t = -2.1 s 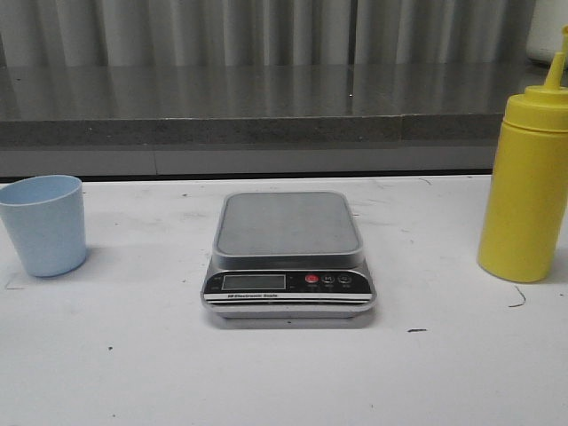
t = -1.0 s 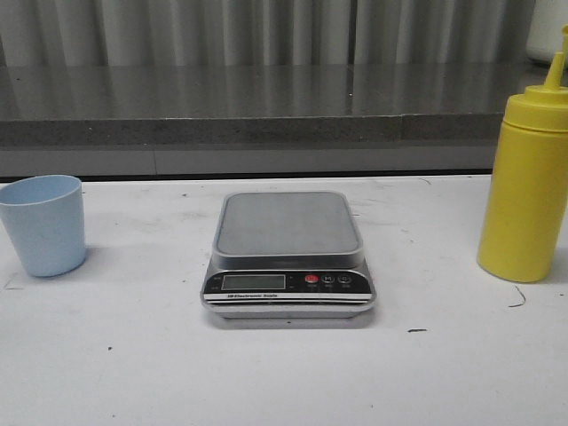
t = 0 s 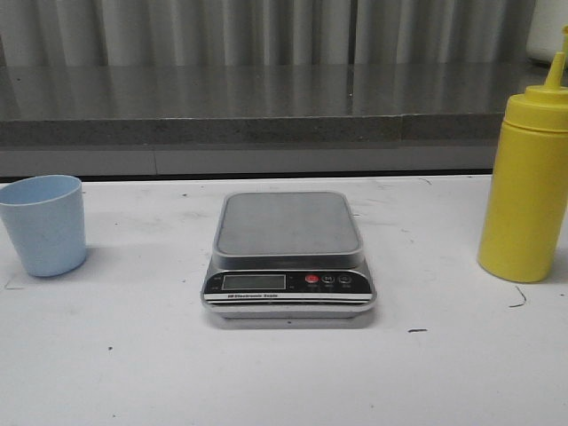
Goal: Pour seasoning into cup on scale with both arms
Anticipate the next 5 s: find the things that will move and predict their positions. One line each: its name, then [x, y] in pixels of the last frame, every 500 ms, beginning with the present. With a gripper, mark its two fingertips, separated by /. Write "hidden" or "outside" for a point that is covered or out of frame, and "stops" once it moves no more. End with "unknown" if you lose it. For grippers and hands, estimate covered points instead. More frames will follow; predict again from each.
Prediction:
light blue cup: [44, 225] [44, 225] [44, 225] [44, 225] [47, 225] [51, 225] [55, 225] [96, 190] [218, 108] [268, 185] [270, 185]
left gripper: outside outside [0, 44]/[12, 51] [5, 98]/[70, 106] [25, 151]/[103, 159] [50, 183]/[98, 189] [75, 215]/[92, 219] [120, 184]/[132, 188] [243, 99]/[253, 103] [294, 183]/[303, 186] [288, 167]/[327, 175]

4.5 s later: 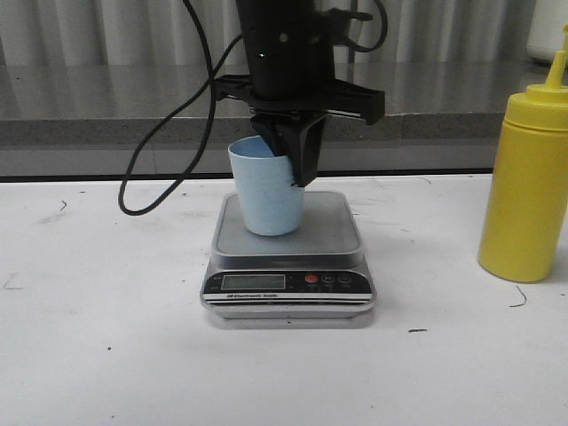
left gripper: [294, 183]/[303, 186] [288, 168]/[326, 175] [282, 153]/[350, 164] [268, 102]/[319, 106] [253, 43]/[275, 39] outside outside outside outside outside outside

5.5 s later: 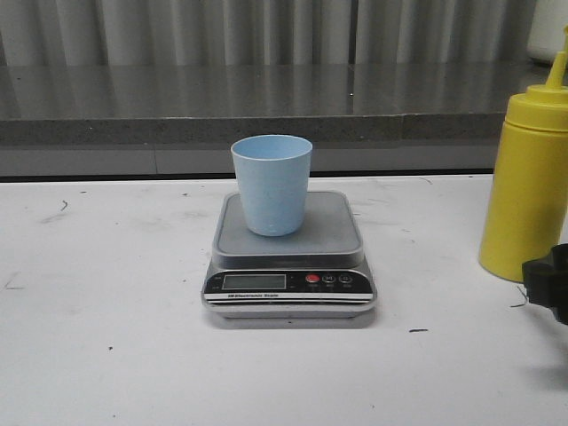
yellow squeeze bottle: [529, 179] [529, 179] [529, 179] [529, 179] [529, 179] [525, 174] [509, 150] [460, 107] [419, 74] [403, 77] [398, 78]
right gripper: [526, 279]/[566, 279] [507, 264]/[566, 264] [489, 231]/[566, 231] [479, 192]/[566, 192] [470, 191]/[566, 191] [470, 192]/[558, 188] [462, 182]/[545, 169] [437, 146]/[491, 116] [416, 116]/[444, 72] [413, 114]/[430, 60] [410, 113]/[424, 59]

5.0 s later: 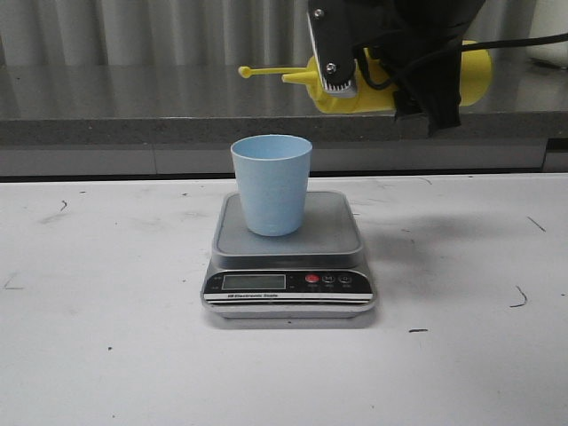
yellow squeeze bottle: [398, 78] [397, 76] [481, 30] [535, 100] [529, 144] [527, 170] [525, 175] stops
right gripper: [411, 114]/[424, 59] [400, 112]/[423, 62] [429, 46]/[508, 21] [483, 131]/[566, 116] [476, 168]/[562, 162] [474, 185]/[562, 182] [472, 177]/[566, 176] [478, 186]/[566, 186] [495, 225]/[566, 225] [545, 158]/[566, 158] outside

